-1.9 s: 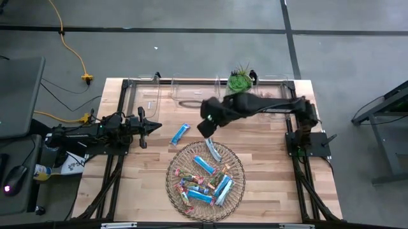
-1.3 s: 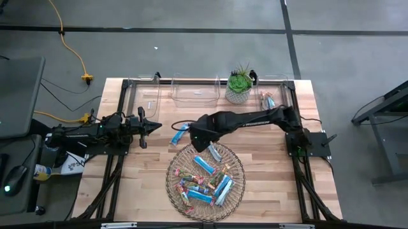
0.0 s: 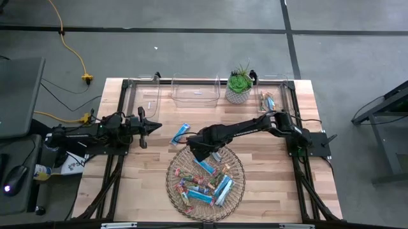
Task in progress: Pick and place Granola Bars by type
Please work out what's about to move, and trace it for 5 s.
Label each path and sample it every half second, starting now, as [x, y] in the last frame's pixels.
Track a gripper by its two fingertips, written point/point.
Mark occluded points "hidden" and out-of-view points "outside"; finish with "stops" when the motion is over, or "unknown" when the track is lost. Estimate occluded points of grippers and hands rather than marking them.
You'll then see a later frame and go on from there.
silver and light blue granola bar: [214, 150] [214, 150] [214, 150] [214, 150] [214, 151] [213, 152] [209, 152] [194, 147] [176, 127] [171, 109] [196, 78]
robot's right gripper: [208, 151]/[216, 146] [208, 152]/[216, 147] [208, 148]/[216, 144] [209, 151]/[216, 146] [209, 151]/[214, 147] [210, 152]/[213, 150] [208, 153]/[209, 152] [193, 147]/[194, 146] [172, 126]/[172, 125] [169, 112]/[169, 110] [189, 79]/[190, 78]

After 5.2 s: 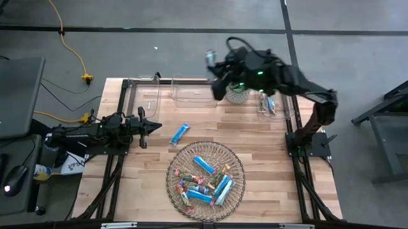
silver and light blue granola bar: [210, 65] hidden hidden hidden [270, 104] [269, 106] stops
robot's right gripper: [210, 67]/[211, 66] [262, 56]/[263, 56] [275, 63]/[277, 63] [275, 88]/[276, 88] [269, 100]/[271, 100] [267, 101]/[273, 101] [262, 94]/[270, 94] [255, 69]/[261, 68] [242, 78]/[245, 74] [228, 106]/[229, 97] [216, 143]/[214, 132]

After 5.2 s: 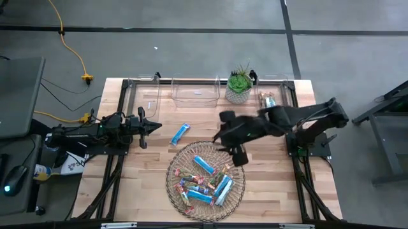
bright blue granola bar: [204, 165] [204, 165] [204, 165] [204, 165] [204, 165] [204, 165] [204, 165] [203, 165] [202, 164] [199, 162] [191, 159]
robot's right gripper: [217, 151]/[214, 141] [217, 164]/[213, 156] [223, 171]/[218, 163] [226, 173]/[220, 166] [221, 175]/[216, 168] [210, 172]/[208, 164] [204, 171]/[206, 163] [203, 170]/[206, 163] [204, 168]/[206, 164] [203, 168]/[205, 166] [193, 166]/[193, 163]

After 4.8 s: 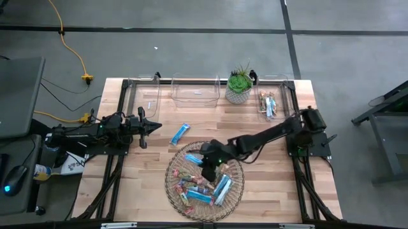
bright blue granola bar: [196, 161] [185, 157] [192, 156] [189, 121] [186, 86] [184, 61] [187, 76] [192, 80] hidden hidden hidden
robot's right gripper: [198, 166]/[199, 164] [188, 164]/[188, 161] [198, 162]/[195, 161] [186, 130]/[184, 128] [174, 88]/[175, 85] [182, 67]/[185, 66] [185, 80]/[187, 80] [193, 87]/[195, 87] [198, 91]/[200, 91] [197, 93]/[199, 92] [195, 95]/[198, 95]

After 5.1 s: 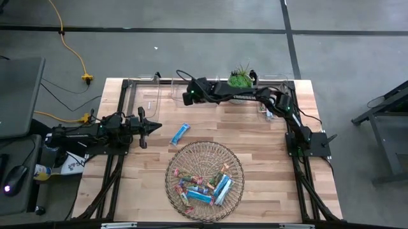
robot's right gripper: [195, 95]/[197, 95] [193, 96]/[200, 94] [176, 92]/[181, 87] [173, 121]/[173, 115] [190, 145]/[189, 139] [202, 153]/[201, 144] [192, 167]/[193, 157] [185, 177]/[186, 168] stops

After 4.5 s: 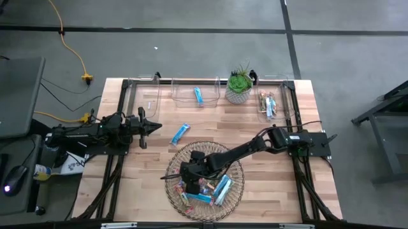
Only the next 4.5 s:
green and red granola bar: [188, 177] [188, 176] [189, 176] hidden [175, 149] [182, 110] [189, 70] [189, 83] [196, 88] [199, 90]
robot's right gripper: [186, 178]/[188, 170] [186, 177]/[188, 170] [187, 175]/[188, 173] [183, 171]/[183, 170] [175, 153]/[175, 152] [173, 104]/[174, 103] [188, 73]/[189, 73] [188, 81]/[189, 81] [197, 83]/[198, 83] [200, 83]/[202, 83]

